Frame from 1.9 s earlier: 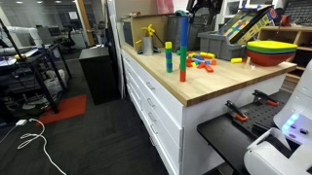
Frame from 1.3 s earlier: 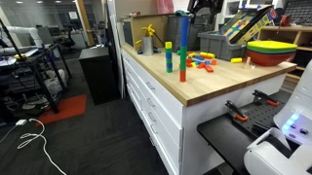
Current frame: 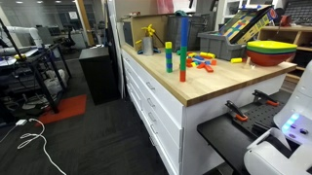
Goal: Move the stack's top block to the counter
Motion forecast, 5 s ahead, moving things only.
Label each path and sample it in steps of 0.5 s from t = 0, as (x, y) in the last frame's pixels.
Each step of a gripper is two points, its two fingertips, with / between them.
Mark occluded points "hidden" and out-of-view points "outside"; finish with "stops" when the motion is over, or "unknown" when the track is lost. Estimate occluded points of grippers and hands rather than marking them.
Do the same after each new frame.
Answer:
blue cylindrical block: (185, 24) (185, 24) (185, 24) (185, 24) (185, 24) (185, 24) (186, 24) (189, 24) (192, 24) (201, 22) (203, 26)
gripper: (209, 11)/(190, 8) (202, 13)/(182, 11) (196, 15)/(177, 15) (192, 18)/(174, 20) (192, 19)/(174, 22) (193, 20)/(175, 23) (194, 24)/(178, 25) (192, 28)/(185, 29) (194, 27)/(187, 27) (204, 26)/(197, 26) (208, 32)/(202, 32)

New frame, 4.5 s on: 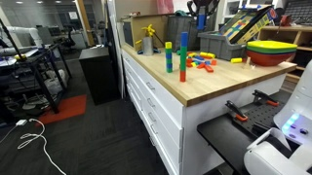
blue cylindrical block: (201, 21) (203, 26) (205, 31) (206, 35) (206, 40) (212, 46) (220, 52) (226, 59) (230, 60) (234, 60) (234, 62)
gripper: (203, 25)/(197, 25) (208, 32)/(202, 32) (209, 37)/(203, 37) (207, 38)/(201, 38) (207, 43)/(202, 43) (215, 48)/(210, 48) (221, 56)/(217, 55) (229, 62)/(225, 61) (233, 65)/(229, 64) (236, 64)/(232, 63) (237, 68)/(232, 66)

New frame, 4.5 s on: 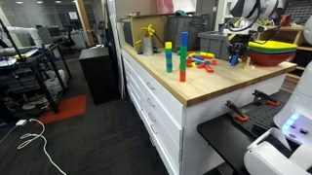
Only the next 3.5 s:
gripper: (236, 64)/(232, 63) (237, 68)/(232, 66) (240, 68)/(229, 65) (241, 57)/(226, 53) (236, 39)/(219, 37) (229, 28)/(211, 26) (223, 21)/(206, 21) (226, 13)/(210, 16)

